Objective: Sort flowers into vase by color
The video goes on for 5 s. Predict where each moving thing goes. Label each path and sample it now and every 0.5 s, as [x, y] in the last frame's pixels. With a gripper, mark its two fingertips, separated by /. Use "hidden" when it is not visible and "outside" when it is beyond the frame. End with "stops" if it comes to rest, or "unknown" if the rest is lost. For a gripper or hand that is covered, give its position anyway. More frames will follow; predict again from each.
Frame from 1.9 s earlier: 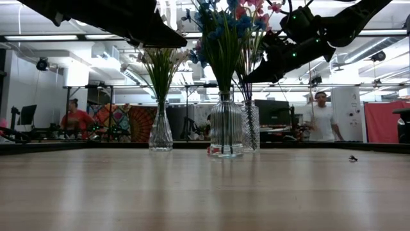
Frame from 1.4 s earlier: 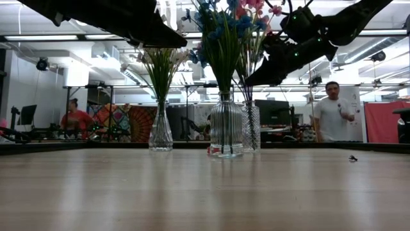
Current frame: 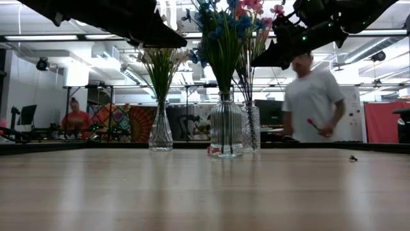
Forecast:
textured cylindrical glass vase: [250, 128] [250, 128] [251, 128] [240, 128] [235, 128] stops
bunch of pink flowers: [250, 56] [251, 58] [252, 59] [242, 60] stops
robot's left gripper: [180, 45]/[185, 44] [180, 44]/[185, 44] [180, 44]/[185, 44] [180, 44]/[185, 43] [180, 44]/[185, 43] [180, 44]/[185, 43] [180, 44]/[185, 44] [180, 44]/[185, 44] [180, 44]/[185, 43] [181, 43]/[185, 42] outside
robot's right gripper: [251, 64]/[251, 64] [254, 69]/[254, 69] [255, 72]/[255, 72] [254, 85]/[254, 85] [251, 81]/[252, 81] [248, 74]/[249, 75] [250, 59]/[252, 62] [260, 42]/[262, 47] [260, 25]/[263, 30] [263, 8]/[265, 13] outside

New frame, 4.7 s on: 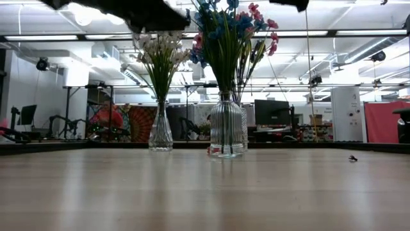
robot's left gripper: [183, 32]/[187, 29] outside outside outside [99, 16]/[99, 16] [83, 44]/[83, 44] [99, 57]/[99, 57] [100, 59]/[100, 59] [101, 66]/[101, 66] [101, 71]/[101, 71] [101, 75]/[101, 75]
robot's right gripper: outside/[267, 4] outside outside outside outside [341, 7]/[329, 17] [336, 56]/[325, 61] [335, 58]/[325, 66] stops

